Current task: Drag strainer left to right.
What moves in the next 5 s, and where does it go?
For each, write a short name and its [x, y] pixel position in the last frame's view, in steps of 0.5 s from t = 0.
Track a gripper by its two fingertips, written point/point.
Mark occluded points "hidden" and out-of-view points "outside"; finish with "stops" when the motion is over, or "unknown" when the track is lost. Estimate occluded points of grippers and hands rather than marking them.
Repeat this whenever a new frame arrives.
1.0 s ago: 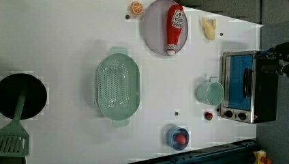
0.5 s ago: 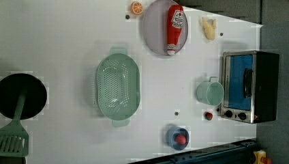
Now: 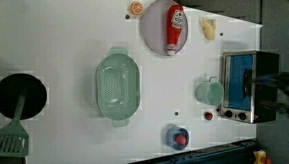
green oval strainer: [117, 87] [117, 87] [117, 87] [118, 87] [121, 86] [141, 85] [162, 83] [177, 85] [186, 86] [191, 87] [192, 87]
black robot gripper: [253, 80]/[259, 104] [148, 92]/[162, 115] [116, 88]/[124, 112] [118, 78]/[122, 100] [123, 77]/[126, 98] [143, 77]/[145, 97] [164, 76]/[164, 96] [178, 78]/[179, 96] [188, 78]/[189, 96] [194, 79]/[196, 97] outside

